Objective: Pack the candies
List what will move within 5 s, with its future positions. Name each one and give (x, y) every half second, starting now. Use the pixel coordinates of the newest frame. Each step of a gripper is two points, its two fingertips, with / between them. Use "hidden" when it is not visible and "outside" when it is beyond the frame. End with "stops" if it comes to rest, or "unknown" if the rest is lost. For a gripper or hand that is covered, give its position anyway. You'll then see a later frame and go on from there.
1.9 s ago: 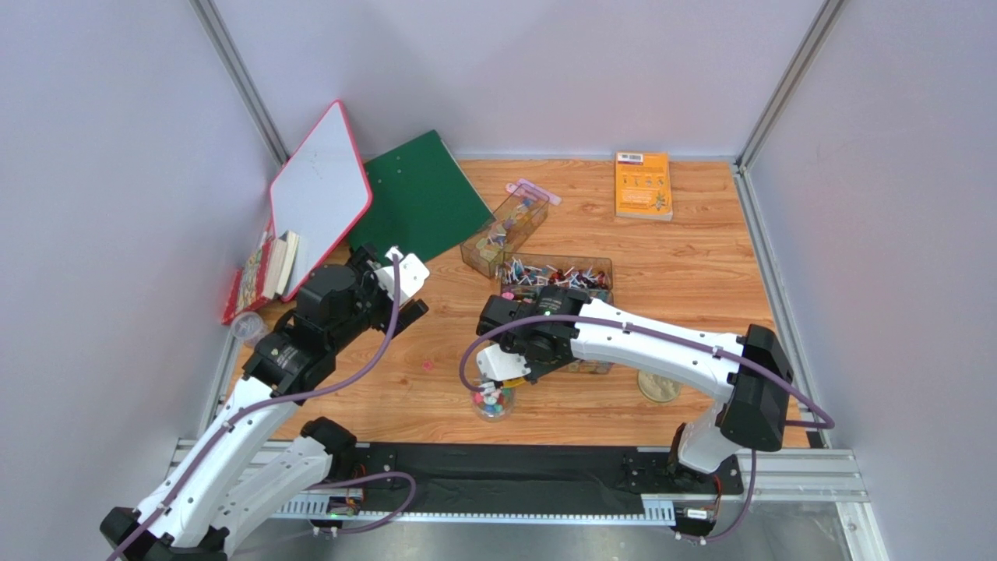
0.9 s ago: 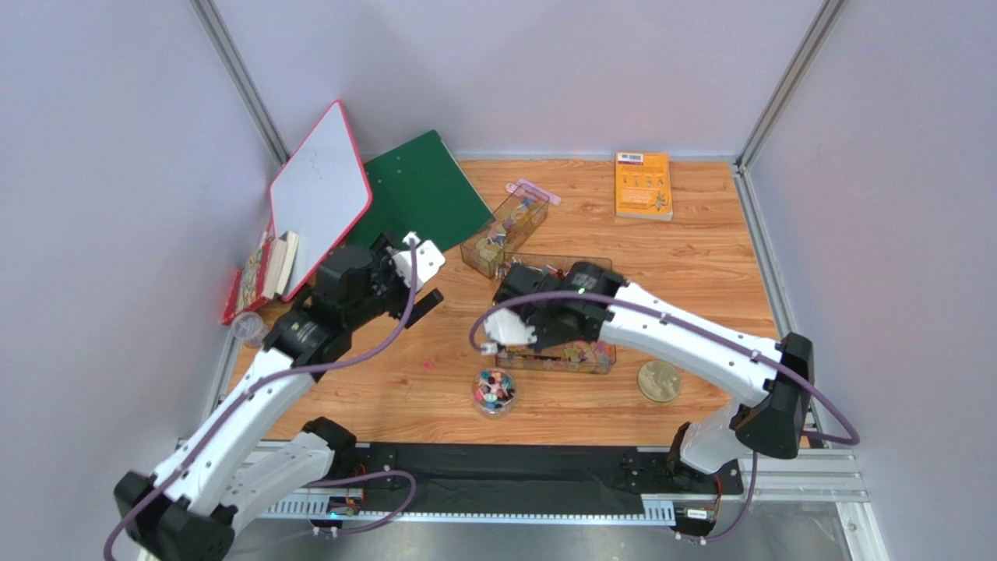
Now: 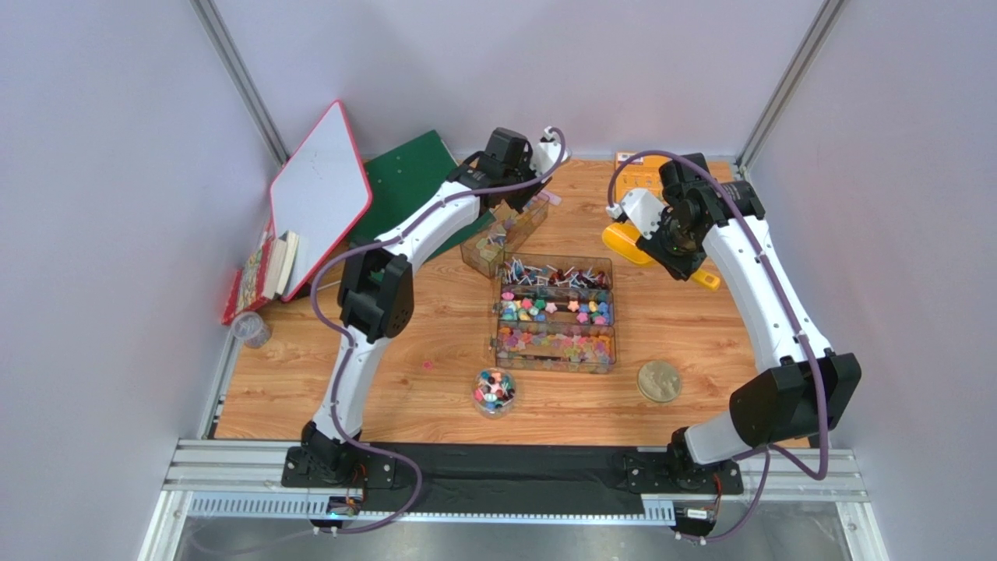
yellow plastic scoop: (654, 254) (653, 259) (651, 259) (657, 236) (615, 220) (601, 238) (578, 247) (556, 245) (552, 249) (559, 252) (563, 242)
clear bin of pastel candies: (505, 234) (505, 234) (525, 237) (537, 258) stops
robot's left gripper: (532, 196)/(532, 196) (534, 213)/(534, 213) (539, 242)/(539, 242) (553, 268)/(554, 269) (480, 188)/(497, 204) (437, 263)/(453, 277) (418, 261)/(436, 275) (402, 264)/(422, 278) (399, 263)/(419, 276) (397, 265)/(416, 278) (398, 254)/(416, 268)
robot's right gripper: (679, 274)/(684, 267) (677, 277)/(682, 270) (676, 279)/(682, 272) (681, 248)/(685, 241) (648, 222)/(649, 214) (625, 234)/(625, 225) (611, 239)/(609, 231) (586, 234)/(584, 227) (576, 237)/(574, 230) (584, 247)/(583, 240) (599, 250)/(598, 243)

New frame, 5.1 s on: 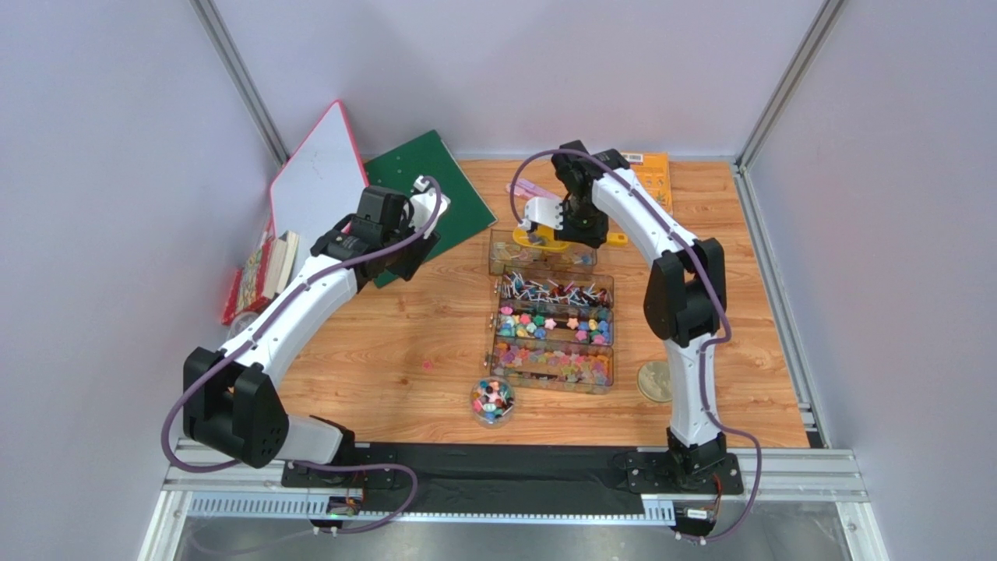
yellow plastic scoop: (564, 238) (561, 280) (549, 349) (540, 343) (541, 345) (540, 344) (571, 302) (659, 228) (689, 257) stops
robot's left gripper: (399, 248)/(417, 263) (386, 236)/(421, 264) (362, 258)/(400, 287) (345, 265)/(386, 292) (339, 267)/(382, 293) (336, 267)/(379, 292) (336, 264)/(379, 289) (371, 265)/(400, 294) (390, 267)/(417, 297) (455, 271)/(467, 302) (530, 349)/(530, 349)
robot's right gripper: (597, 244)/(597, 236) (603, 275)/(600, 266) (583, 326)/(578, 319) (564, 331)/(558, 323) (570, 323)/(563, 316) (562, 321)/(555, 315) (585, 286)/(581, 277) (707, 265)/(714, 260) (699, 283)/(706, 281) (698, 280)/(715, 277) (700, 306)/(717, 303)

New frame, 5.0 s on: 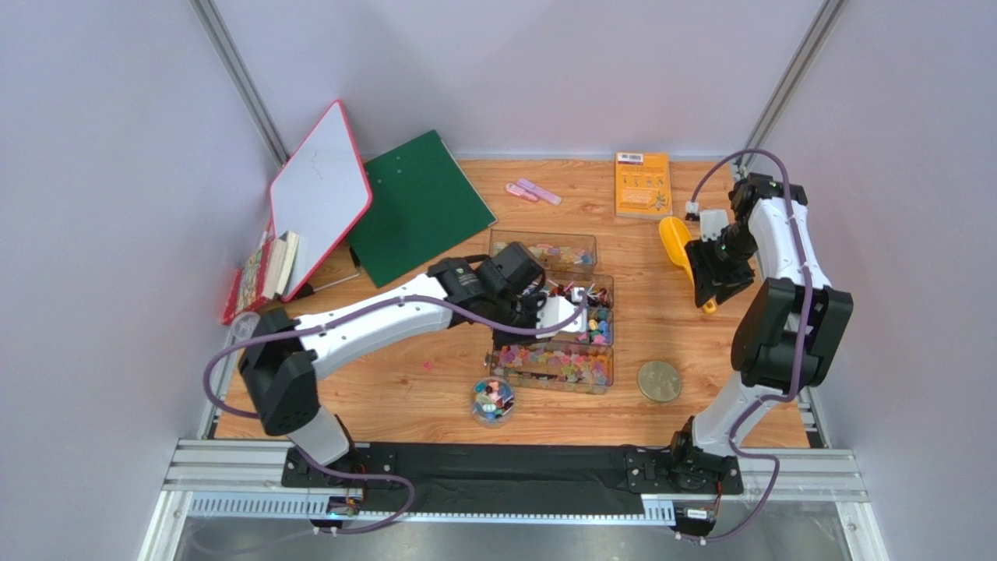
clear round candy jar: (494, 400) (494, 400) (494, 400) (494, 400) (494, 400) (494, 400) (500, 399) (519, 386) stops
clear bin of pastel candies: (542, 252) (542, 252) (544, 246) (547, 223) stops
clear bin of lollipops: (555, 291) (555, 291) (559, 281) (559, 256) stops
clear bin of colourful star candies: (553, 327) (553, 327) (555, 318) (556, 291) stops
clear bin of pink and orange gummies: (551, 368) (551, 368) (550, 357) (551, 326) stops
robot's left gripper: (529, 345)/(529, 345) (543, 356)/(543, 356) (546, 341)/(546, 341) (549, 307)/(549, 307) (494, 335)/(494, 335) (484, 389)/(484, 389) (507, 397)/(507, 397) (534, 377)/(534, 377) (528, 311)/(534, 359) (500, 303)/(513, 347) (496, 303)/(510, 346)
robot's right gripper: (700, 304)/(717, 301) (704, 326)/(722, 320) (699, 329)/(717, 323) (695, 325)/(713, 320) (692, 324)/(710, 317) (695, 329)/(712, 321) (696, 339)/(714, 331) (696, 339)/(714, 331) (673, 395)/(691, 350) (670, 413)/(667, 365) (668, 406)/(663, 361)

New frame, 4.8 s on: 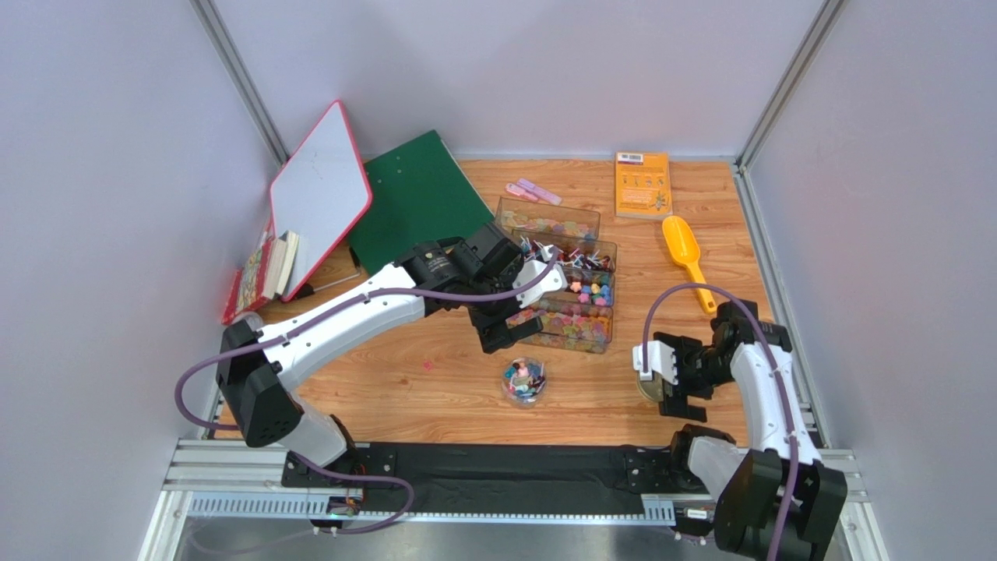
gold jar lid: (659, 380) (659, 380) (659, 380) (659, 380) (659, 380) (661, 365) (615, 357) (549, 365) (525, 377) stops
robot's left gripper: (497, 302)/(511, 345) (494, 304)/(508, 346) (493, 304)/(507, 346) (493, 305)/(508, 346) (493, 305)/(507, 346) (493, 305)/(508, 346) (437, 276)/(462, 315) (392, 279)/(424, 316) (380, 290)/(413, 327) stops
robot's right gripper: (669, 412)/(664, 365) (667, 401)/(663, 357) (663, 398)/(658, 354) (663, 400)/(656, 357) (660, 406)/(653, 362) (663, 398)/(658, 359) (628, 376)/(613, 332) (554, 385)/(531, 347) (538, 390)/(514, 353) stops

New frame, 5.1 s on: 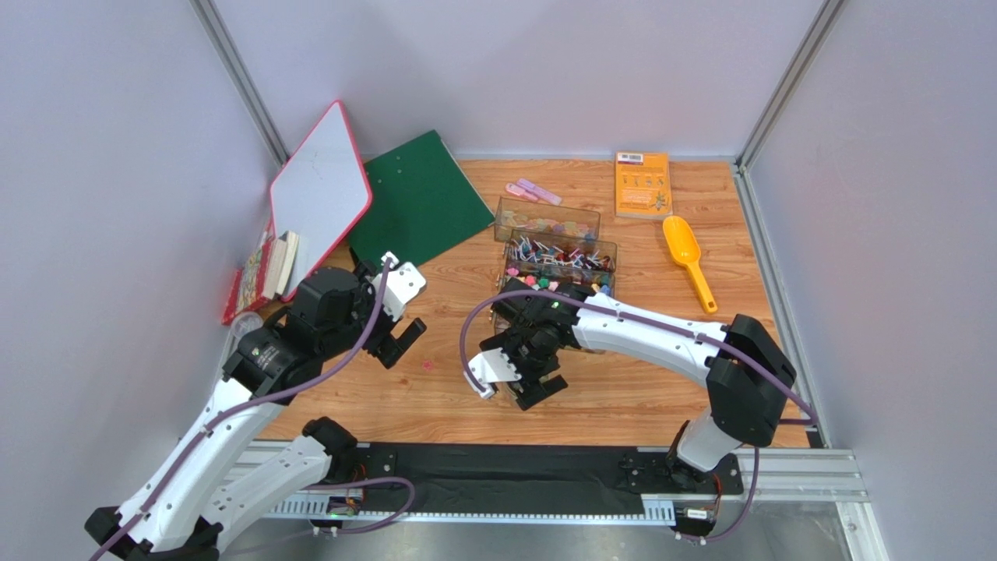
robot's left gripper: (383, 297)/(415, 334) (382, 298)/(414, 336) (384, 299)/(416, 337) (385, 308)/(415, 344) (384, 306)/(414, 342) (418, 322)/(436, 357) (475, 359)/(486, 399) (489, 375)/(494, 415) (526, 368)/(529, 409) (552, 360)/(556, 402) (535, 366)/(540, 409)
robot's right gripper: (538, 395)/(513, 359) (536, 397)/(510, 358) (537, 396)/(510, 357) (522, 373)/(522, 373) (521, 382)/(521, 382) (528, 359)/(527, 358) (571, 294)/(589, 251) (600, 293)/(623, 251) (615, 306)/(637, 270) (618, 345)/(626, 306) (614, 353)/(618, 311)

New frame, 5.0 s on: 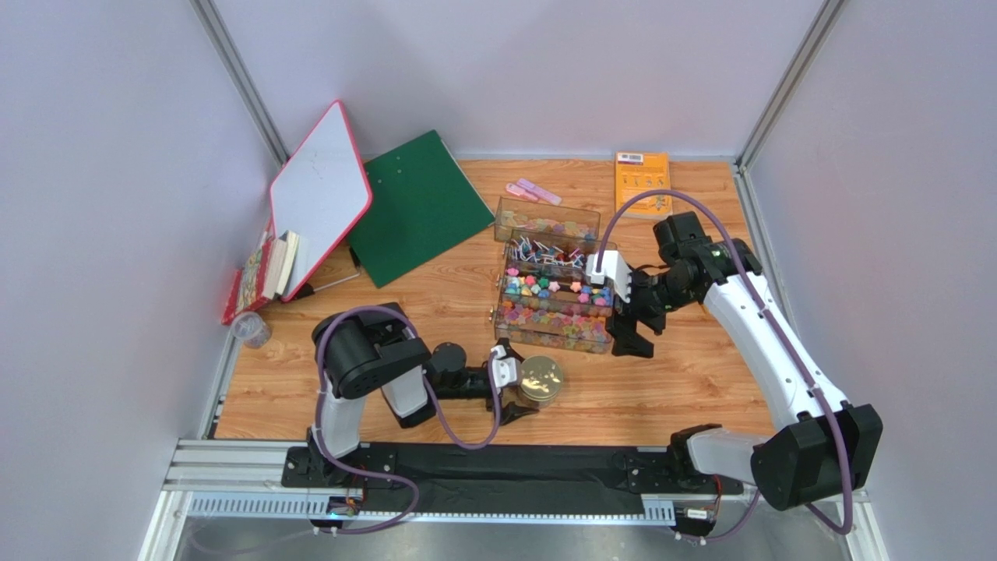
clear round candy jar: (539, 380) (553, 377) (577, 376) stops
gold jar lid: (541, 376) (554, 372) (578, 372) stops
robot's left gripper: (535, 366)/(540, 409) (552, 360)/(556, 402) (585, 361)/(587, 402) stops
robot's right gripper: (615, 353)/(619, 311) (616, 369)/(618, 326) (618, 390)/(614, 346) (607, 398)/(597, 356) (599, 391)/(589, 349) (602, 395)/(592, 353) (617, 418)/(607, 374) (615, 403)/(607, 356) (597, 388)/(589, 345) (593, 395)/(583, 353) (603, 403)/(594, 358)

